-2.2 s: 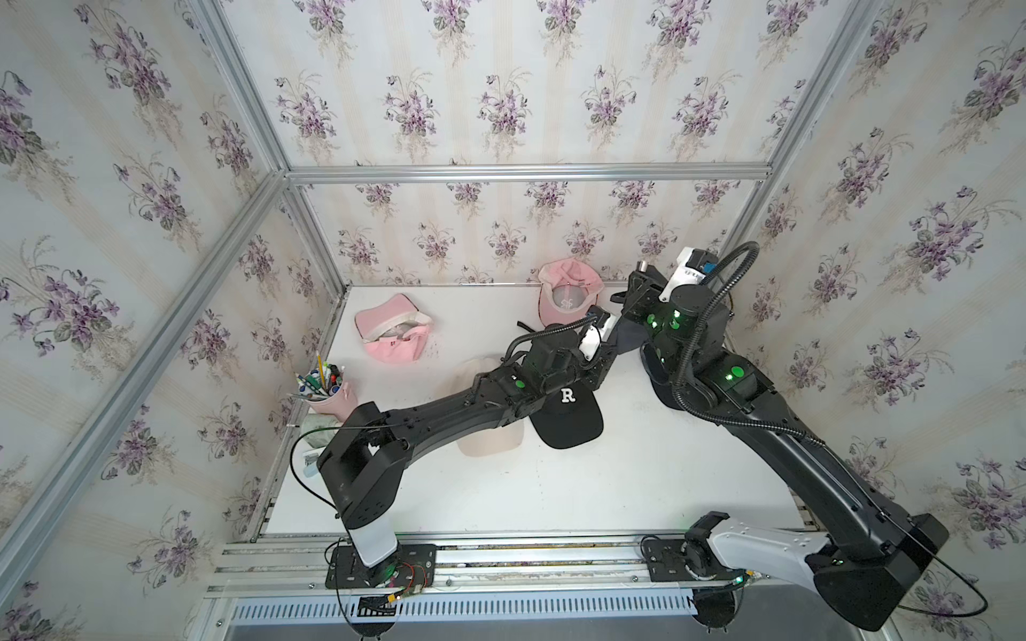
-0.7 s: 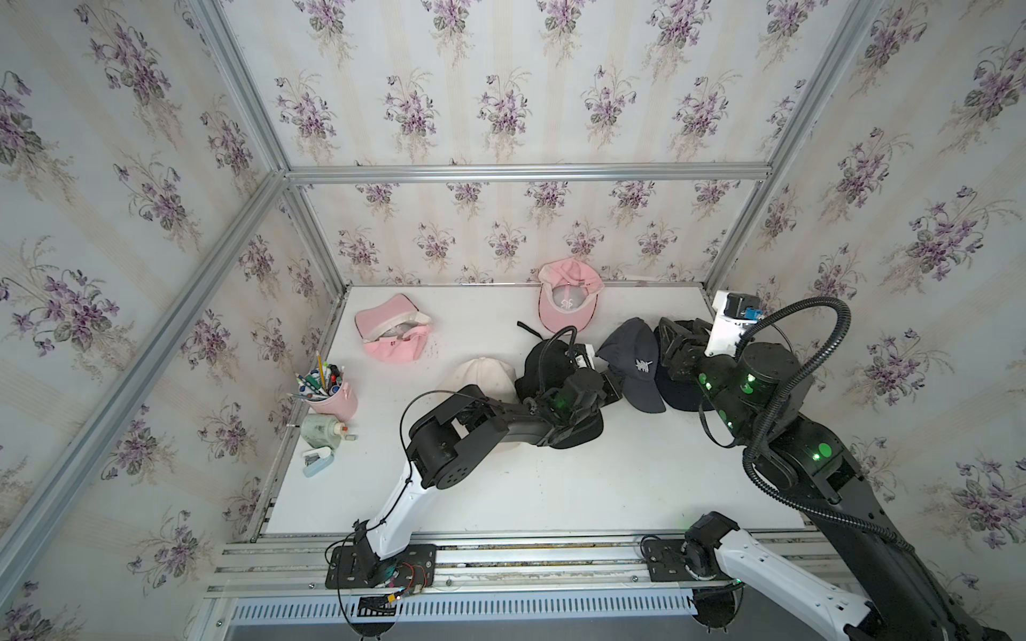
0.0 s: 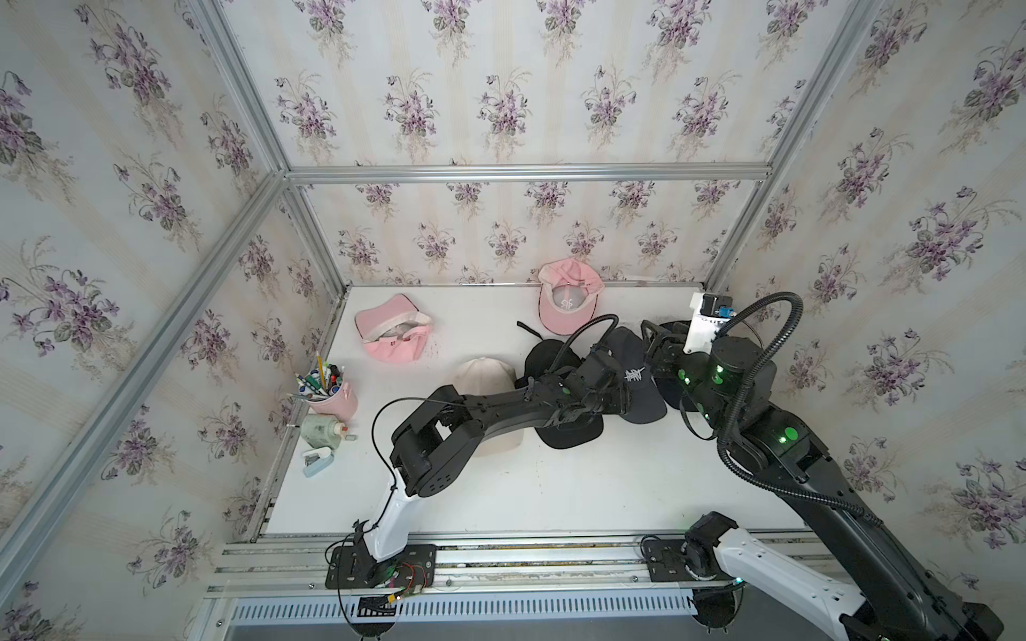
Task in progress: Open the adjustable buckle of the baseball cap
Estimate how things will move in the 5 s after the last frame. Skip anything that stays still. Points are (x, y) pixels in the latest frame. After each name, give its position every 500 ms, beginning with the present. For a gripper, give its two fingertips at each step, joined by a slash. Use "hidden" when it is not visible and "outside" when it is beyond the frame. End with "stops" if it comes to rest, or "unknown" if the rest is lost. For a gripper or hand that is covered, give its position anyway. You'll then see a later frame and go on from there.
pink baseball cap: (569, 295) (569, 295) (569, 295) (569, 295) (569, 295) (565, 293) (560, 274) (566, 263) (588, 306) (596, 328) (599, 338)
robot's left gripper: (610, 398)/(633, 398) (600, 380)/(630, 391) (546, 310)/(573, 318) (519, 316)/(544, 317) (499, 320)/(526, 321) (484, 320)/(513, 323) (470, 311)/(500, 318) (483, 283)/(513, 304) (529, 285)/(551, 318) (564, 295)/(579, 332) (568, 303)/(580, 336)
robot's right gripper: (644, 323)/(673, 325) (637, 310)/(665, 314) (622, 298)/(648, 302) (588, 292)/(606, 296) (581, 311)/(596, 315) (578, 304)/(579, 304) (582, 280)/(583, 281) (596, 273)/(597, 273) (625, 323)/(626, 323) (636, 351)/(637, 350) (632, 351)/(633, 351)

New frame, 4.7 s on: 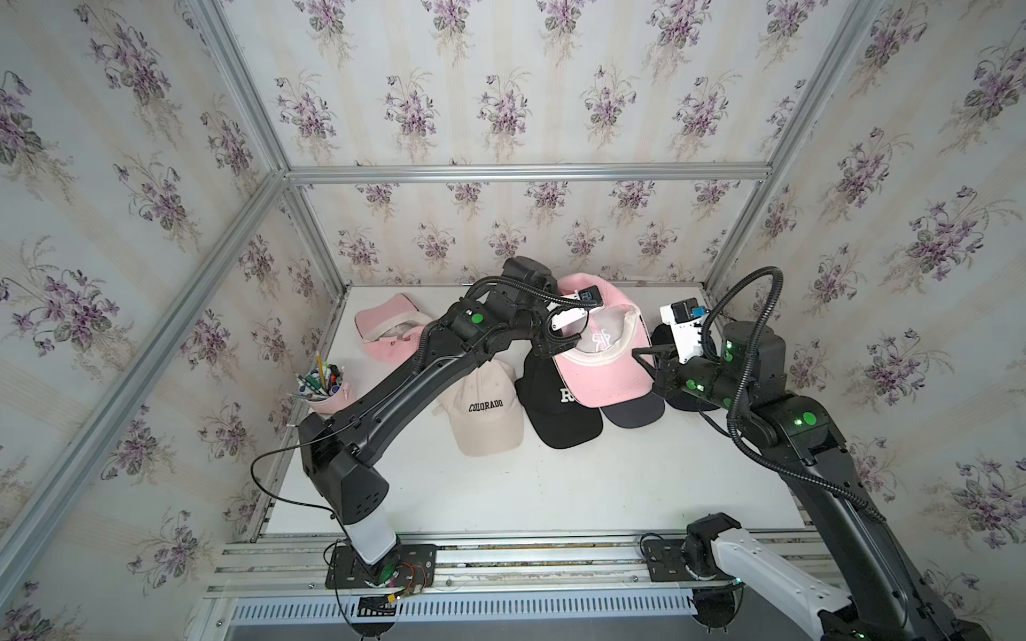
pink baseball cap: (600, 338) (598, 337) (592, 340) (582, 344) (569, 343) (566, 347) (568, 349) (579, 341) (590, 332) (592, 332) (587, 344)
robot's left gripper: (567, 304)/(579, 338) (562, 302)/(571, 326) (561, 314)/(562, 316) (572, 316)/(573, 318) (585, 297)/(586, 299) (585, 302)/(586, 303) (588, 304)/(589, 306) (588, 303)/(589, 305) (584, 309)/(587, 314) (571, 310)/(584, 332) (584, 279)/(602, 308)
robot's right gripper: (634, 352)/(636, 351) (633, 350)/(634, 349) (629, 351)/(630, 350) (616, 358)/(617, 357) (602, 350)/(610, 342) (600, 331)/(609, 323) (591, 320)/(594, 317) (588, 323)/(596, 315) (599, 315)/(600, 314) (605, 302)/(605, 302) (597, 310)/(598, 309)

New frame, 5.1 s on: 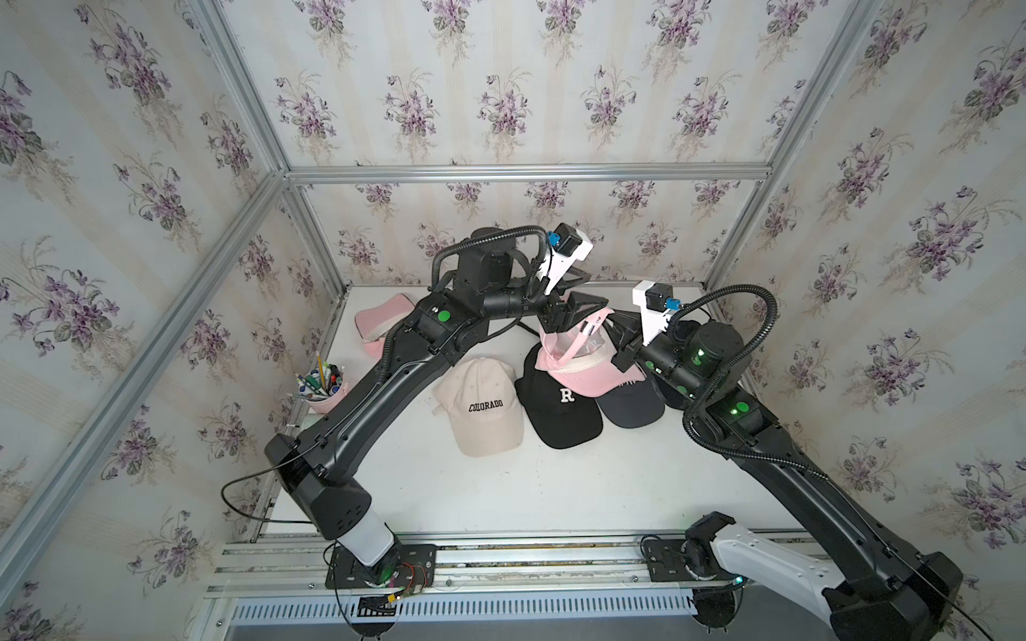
pink baseball cap: (587, 346) (583, 356) (585, 356) (580, 356) (578, 354) (580, 347) (583, 337) (589, 332) (593, 333) (588, 351) (581, 371)
robot's left gripper: (591, 278)/(606, 302) (605, 294)/(612, 309) (608, 309)/(608, 311) (600, 309)/(600, 310) (589, 312)/(590, 314) (581, 302)/(592, 326) (548, 284)/(569, 312) (562, 316)/(577, 338) (580, 315)/(590, 329) (590, 322)/(591, 324) (601, 332)/(602, 333)
robot's right gripper: (597, 310)/(597, 310) (596, 313)/(597, 312) (597, 312)/(597, 312) (594, 312)/(594, 311) (590, 307)/(591, 307) (593, 299)/(594, 299) (593, 294)/(593, 293) (592, 289)/(593, 289) (593, 294)/(594, 294) (599, 300)/(601, 300) (594, 326)/(607, 315)

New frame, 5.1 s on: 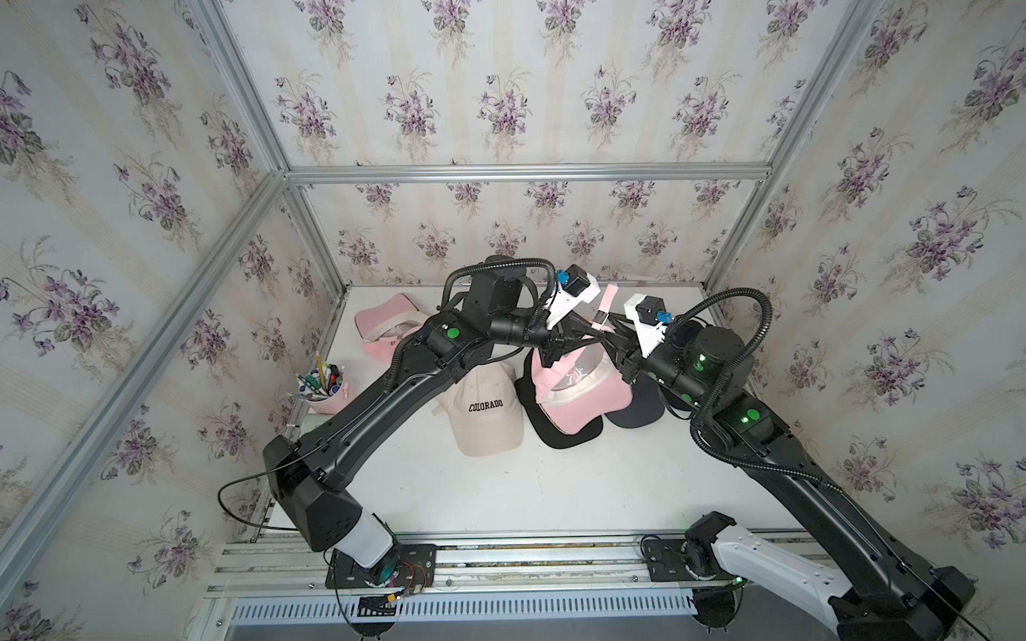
pink baseball cap: (579, 377) (583, 381) (583, 382) (586, 369) (589, 363) (594, 356) (603, 346) (610, 336) (606, 323) (609, 320) (596, 316)
robot's left gripper: (603, 335)/(603, 337) (600, 343)/(600, 344) (603, 345)/(604, 346) (603, 347)/(604, 348) (614, 342)/(614, 343) (615, 343)/(615, 343) (601, 353)/(603, 356) (573, 318)/(593, 341) (585, 340)/(604, 362) (597, 338)/(617, 357) (611, 344)/(613, 346)
robot's right gripper: (593, 328)/(606, 316) (590, 334)/(601, 322) (598, 330)/(599, 329) (605, 324)/(605, 323) (612, 314)/(613, 314) (623, 307)/(624, 307) (633, 299)/(633, 299) (635, 288)/(636, 288) (631, 276)/(631, 276) stops

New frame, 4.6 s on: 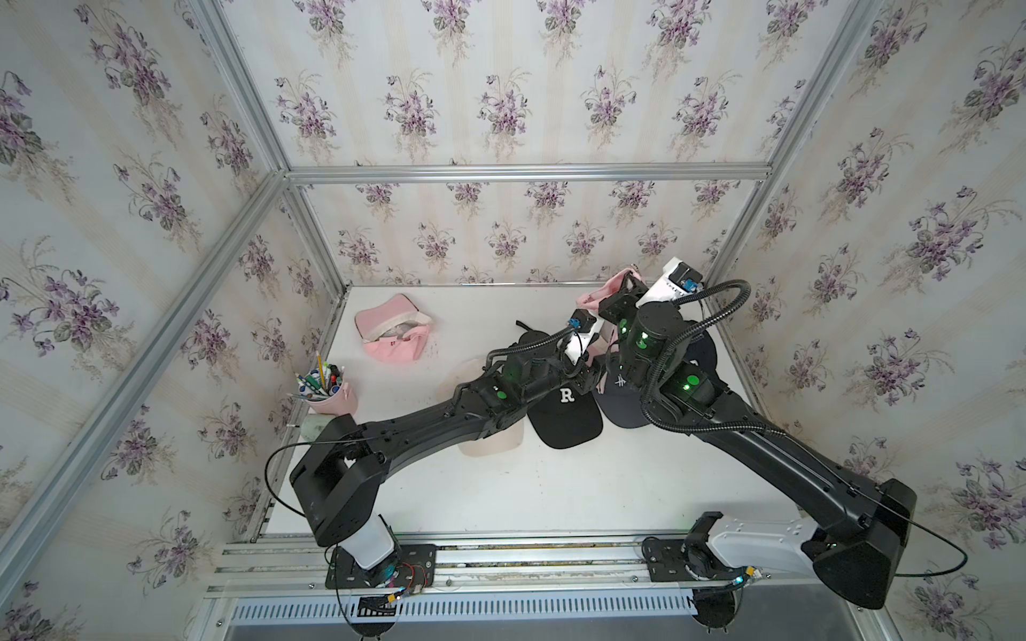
pink baseball cap: (609, 320) (594, 315) (579, 310) (563, 306) (539, 304) (516, 303) (496, 303) (489, 309) (484, 314) stops
robot's left gripper: (599, 337)/(618, 355) (611, 347)/(612, 347) (588, 346)/(590, 348) (547, 323)/(549, 324) (505, 281)/(506, 281) (489, 284)/(490, 283) (482, 299)/(482, 298) (464, 317)/(473, 313) (441, 315)/(461, 313) (421, 324)/(445, 327) (413, 325)/(439, 329)
robot's right gripper: (629, 274)/(630, 275) (630, 278)/(630, 278) (620, 279)/(635, 286) (597, 277)/(626, 278) (582, 295)/(611, 291) (573, 303)/(602, 299) (560, 312)/(588, 306) (559, 319)/(586, 313) (560, 325)/(588, 317) stops

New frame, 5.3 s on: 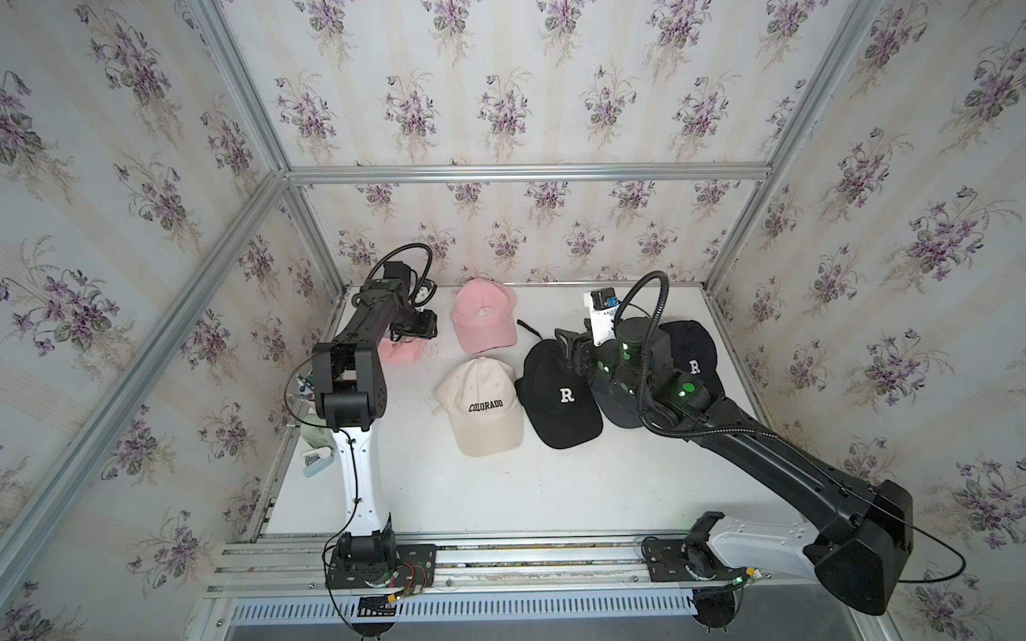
pink baseball cap: (394, 329) (402, 330) (423, 312) (413, 310) (449, 314) (462, 316) (471, 316) (479, 316) (494, 314) (506, 323) (520, 324)
robot's left gripper: (419, 332)/(437, 334) (427, 313)/(428, 313) (405, 269)/(407, 268) (400, 262)/(401, 261) (420, 262)/(421, 260) (437, 259)/(438, 258) (445, 259)/(446, 257) (447, 259)/(448, 257) (451, 280)/(455, 275) (456, 299)/(477, 281) (458, 301)/(493, 286)
robot's right gripper: (557, 331)/(584, 321) (555, 333)/(581, 323) (549, 339)/(573, 328) (532, 342)/(554, 328) (496, 351)/(517, 332) (475, 348)/(498, 330) (467, 335)/(495, 321) (494, 318)/(507, 315) (521, 306)/(521, 305) (521, 298)/(522, 298) (534, 291)/(535, 290)

